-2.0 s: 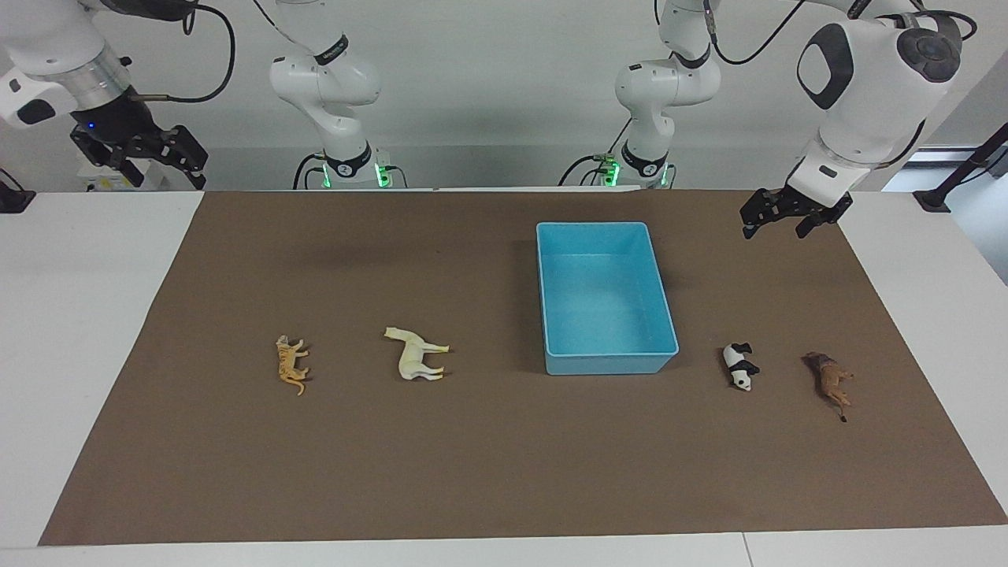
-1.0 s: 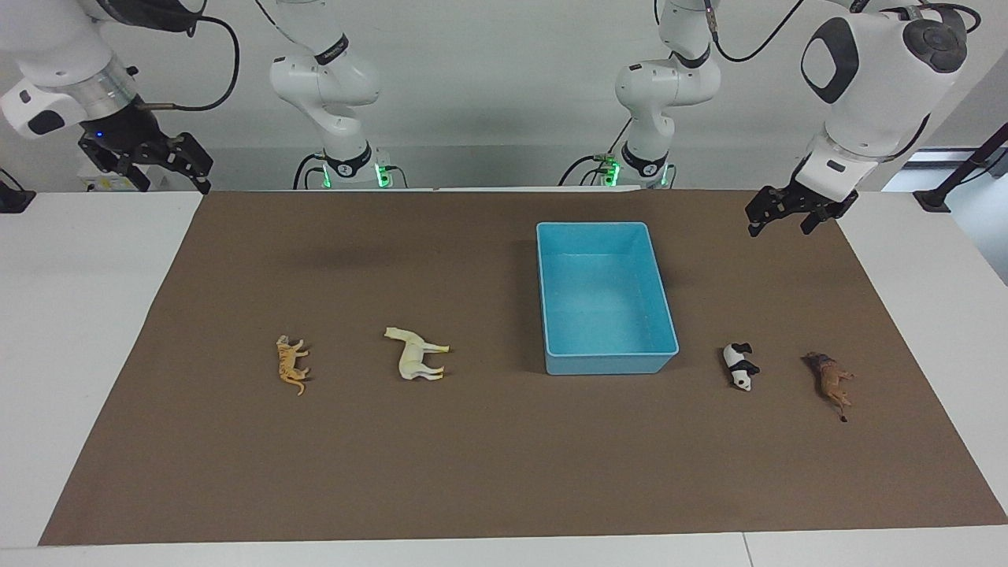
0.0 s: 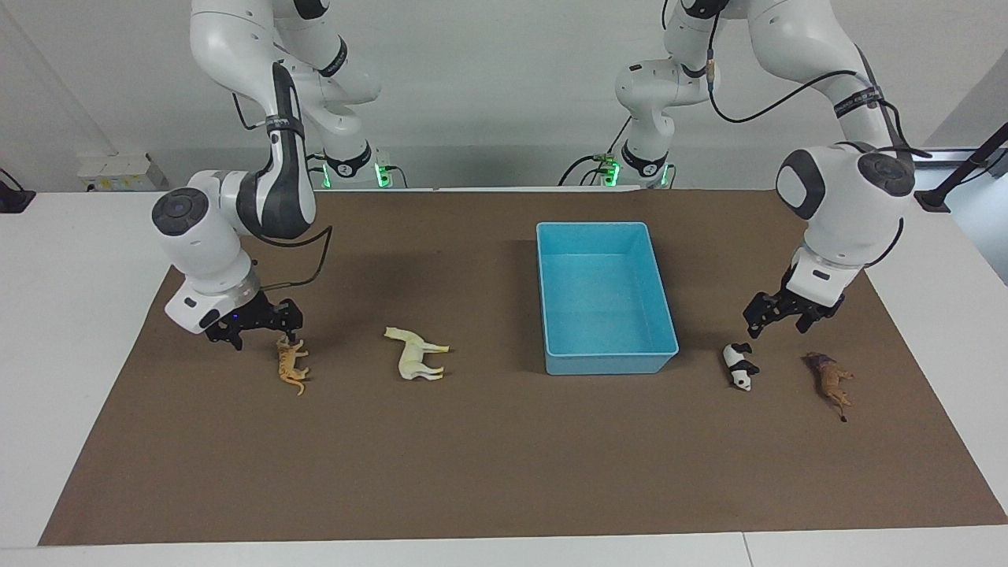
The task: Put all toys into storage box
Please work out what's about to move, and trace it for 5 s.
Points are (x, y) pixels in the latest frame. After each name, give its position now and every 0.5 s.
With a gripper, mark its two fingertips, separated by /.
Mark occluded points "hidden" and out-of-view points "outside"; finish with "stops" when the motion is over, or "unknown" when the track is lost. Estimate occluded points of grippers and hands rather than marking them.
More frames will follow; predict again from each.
orange toy tiger: (291, 364) (291, 364) (291, 364) (290, 364) (287, 366) (285, 353) (288, 311) (336, 274) (491, 250) (590, 289) (609, 322)
toy panda: (740, 365) (740, 365) (740, 365) (749, 364) (741, 343) (683, 310) (639, 317) (610, 321) stops
robot's left gripper: (757, 334)/(802, 329) (737, 362)/(778, 356) (724, 361)/(765, 356) (727, 363)/(752, 360) (751, 346)/(769, 343) (630, 305)/(637, 303) (604, 301)/(624, 295) (621, 302)/(662, 290) (779, 318)/(827, 311) (836, 358)/(884, 353) (824, 377)/(870, 373)
robot's right gripper: (241, 346)/(290, 339) (259, 368)/(307, 358) (264, 367)/(311, 357) (273, 366)/(307, 357) (276, 366)/(303, 358) (268, 365)/(297, 359) (233, 308)/(269, 302) (328, 266)/(363, 264) (469, 247)/(503, 244) (585, 296)/(615, 290) (595, 296)/(637, 293)

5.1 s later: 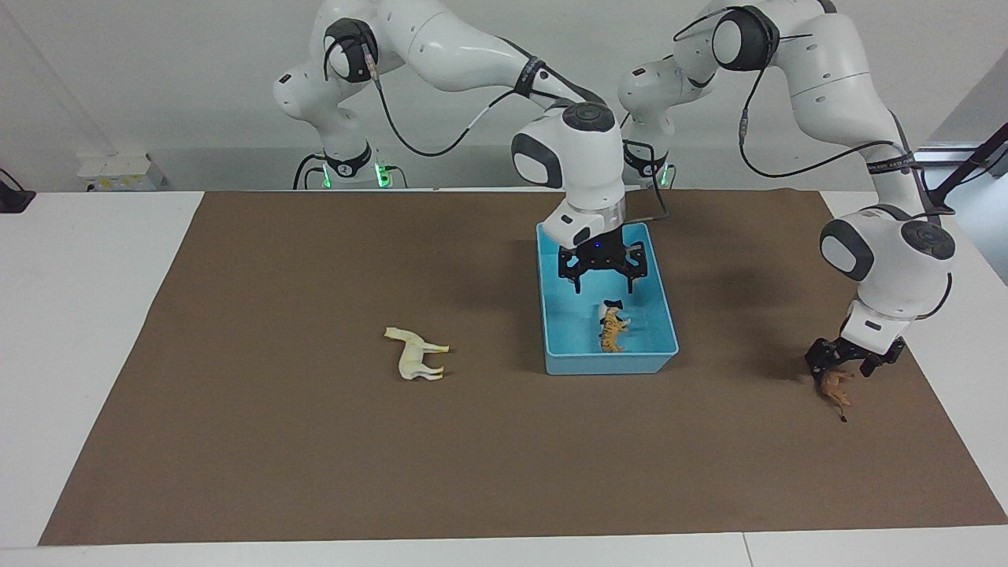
orange toy tiger: (613, 329) (623, 332) (624, 332) (624, 332) (626, 335) (632, 343) stops
cream toy horse: (416, 354) (416, 354) (416, 354) (416, 354) (414, 354) (410, 353) (422, 335) (514, 270) (614, 260) (629, 306) (624, 331)
brown toy lion: (830, 380) (829, 378) (830, 375) (772, 349) (659, 318) (609, 330) (593, 341) stops
robot's left gripper: (821, 376)/(866, 372) (813, 372)/(848, 369) (820, 371)/(841, 369) (758, 338)/(778, 332) (630, 307)/(648, 299) (618, 307)/(652, 291) (681, 306)/(716, 288) (772, 255)/(817, 245) (763, 221)/(811, 214) (760, 222)/(809, 217) (764, 214)/(815, 211)
robot's right gripper: (582, 293)/(629, 292) (480, 307)/(530, 316) (394, 350)/(438, 360) (379, 352)/(422, 359) (381, 353)/(424, 356) (391, 357)/(420, 358) (407, 342)/(427, 343) (492, 263)/(516, 264) (600, 267)/(623, 263) (614, 289)/(653, 285) (548, 288)/(602, 289)

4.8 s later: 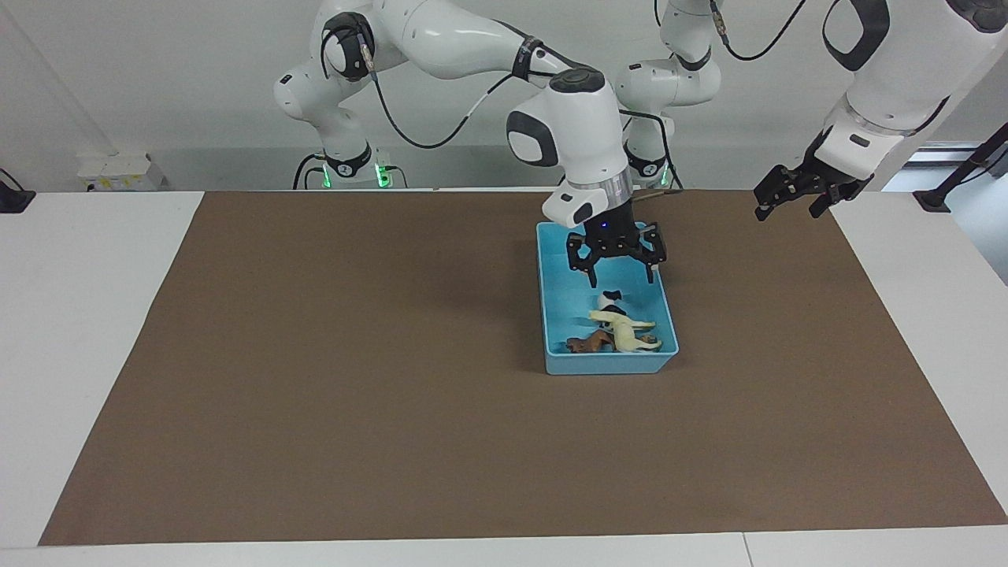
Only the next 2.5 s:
robot's left gripper: (763, 216)/(813, 212) (765, 216)/(817, 214) (748, 217)/(800, 216) stops
robot's right gripper: (596, 286)/(649, 282) (436, 309)/(493, 312) (220, 317)/(280, 321) (162, 210)/(219, 211) (170, 195)/(226, 196) (152, 195)/(210, 199)

